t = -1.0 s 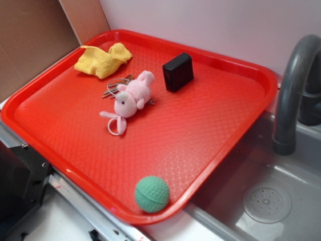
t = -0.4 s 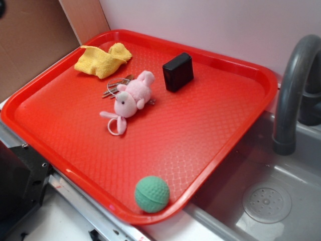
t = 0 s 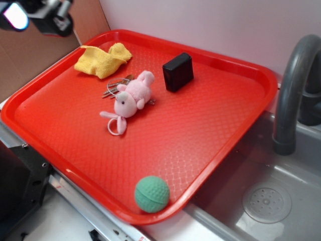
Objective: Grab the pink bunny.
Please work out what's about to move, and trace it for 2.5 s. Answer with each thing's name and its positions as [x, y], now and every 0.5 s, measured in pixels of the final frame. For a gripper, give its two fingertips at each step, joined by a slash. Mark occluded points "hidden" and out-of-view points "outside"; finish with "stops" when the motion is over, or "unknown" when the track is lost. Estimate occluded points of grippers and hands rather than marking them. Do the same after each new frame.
pink plush bunny: [130, 99] [130, 99] [131, 100] [132, 101] [115, 82] [74, 38]
robot's right gripper: [33, 25]/[68, 28] [104, 70]/[138, 76] [123, 98]/[155, 108] [132, 104]/[155, 112] [120, 89]/[141, 97] [86, 35]/[105, 42]

